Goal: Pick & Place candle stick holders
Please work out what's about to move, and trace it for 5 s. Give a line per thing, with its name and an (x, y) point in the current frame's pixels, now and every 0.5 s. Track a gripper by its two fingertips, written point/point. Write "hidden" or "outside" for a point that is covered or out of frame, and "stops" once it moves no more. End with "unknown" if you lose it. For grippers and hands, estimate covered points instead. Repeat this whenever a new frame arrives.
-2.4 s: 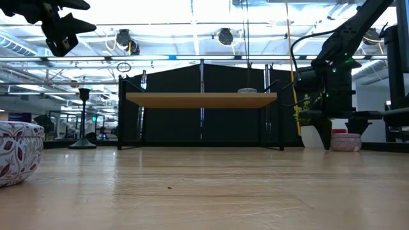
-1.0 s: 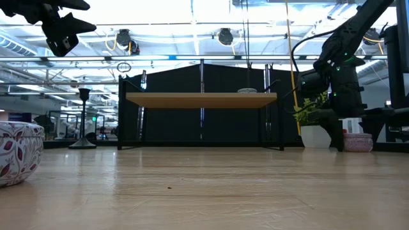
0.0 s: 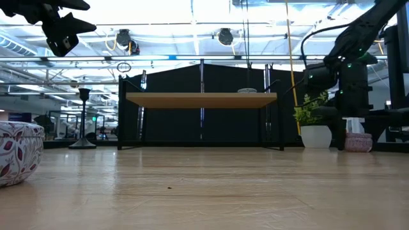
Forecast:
pink patterned candle tin: (358, 142) (374, 121) (340, 69) (266, 26) (246, 54) (250, 72) (255, 86) stops
robot's right gripper: (350, 153)/(377, 153) (354, 128)/(381, 130) (322, 75)/(344, 83) (254, 24)/(268, 41) (236, 57)/(250, 66) (246, 83)/(259, 86) (249, 92)/(262, 94) (255, 97)/(268, 99) (253, 98)/(267, 99) (250, 89)/(265, 92) (247, 52)/(261, 60)

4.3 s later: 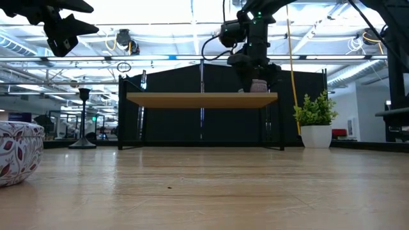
robot's left gripper: (98, 29)/(93, 11) (99, 29)/(93, 11) (99, 31)/(95, 12) (107, 33)/(104, 10) outside outside outside outside outside outside outside
robot's right gripper: (251, 95)/(266, 97) (247, 71)/(262, 77) (261, 36)/(273, 46) (272, 23)/(272, 24) (287, 18)/(287, 18) (293, 20)/(293, 20) (306, 24)/(306, 24) (310, 24)/(310, 24) (310, 24)/(310, 24) (310, 24)/(310, 24) (311, 29)/(311, 29)

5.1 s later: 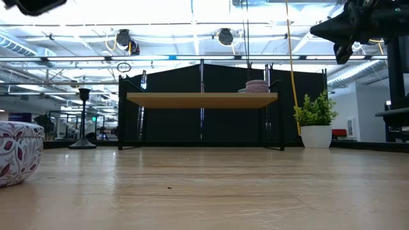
white floral candle tin: (14, 153) (14, 153) (14, 153) (14, 153) (11, 153) (11, 153) (11, 153) (15, 153) (23, 151) (70, 132) (146, 95)
robot's left gripper: outside outside/(29, 63) outside/(26, 100) outside/(19, 134) outside/(2, 173) outside/(9, 173) outside outside/(12, 172) outside/(24, 169) (49, 156)/(96, 143) (133, 118)/(170, 97)

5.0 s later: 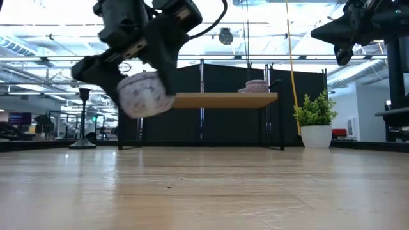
white floral candle tin: (146, 95) (192, 55) (206, 42) (213, 57) (220, 72) (226, 84) (229, 86) (231, 88) stops
robot's left gripper: (133, 118)/(170, 97) (187, 73)/(209, 50) (203, 52)/(217, 40) (217, 72)/(230, 64) (220, 87)/(234, 81) (223, 91)/(236, 85) (225, 95)/(240, 89) (228, 92)/(243, 85) (226, 89)/(242, 81) (200, 83)/(214, 80) (214, 92)/(222, 89)

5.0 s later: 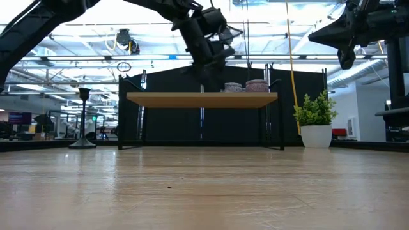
black candlestick holder: (83, 119) (83, 119) (83, 119) (83, 119) (83, 119) (83, 119) (83, 119) (83, 119) (83, 119) (78, 117) (73, 113)
robot's left gripper: (214, 92)/(222, 89) (214, 84)/(220, 81) (154, 45)/(159, 44) (112, 43)/(118, 43) (78, 68)/(94, 72) (64, 78)/(79, 83) (62, 89)/(77, 94) (70, 98)/(84, 101) (76, 100)/(82, 101) (80, 100)/(81, 100) (78, 95)/(78, 95)

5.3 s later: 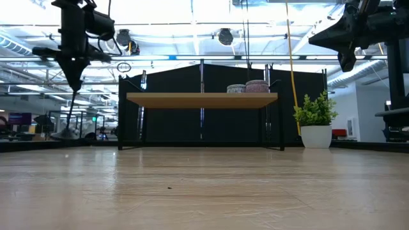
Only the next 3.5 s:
black candlestick holder: (70, 111) (91, 79) (112, 47) (127, 42) (138, 55) (148, 67) (153, 72) (154, 73)
robot's left gripper: (71, 87)/(71, 87) (80, 63)/(80, 63) (94, 23)/(94, 23) (135, 23)/(135, 23) (145, 47)/(145, 47) (148, 53)/(148, 53) (149, 57)/(149, 57) (148, 57)/(149, 57)

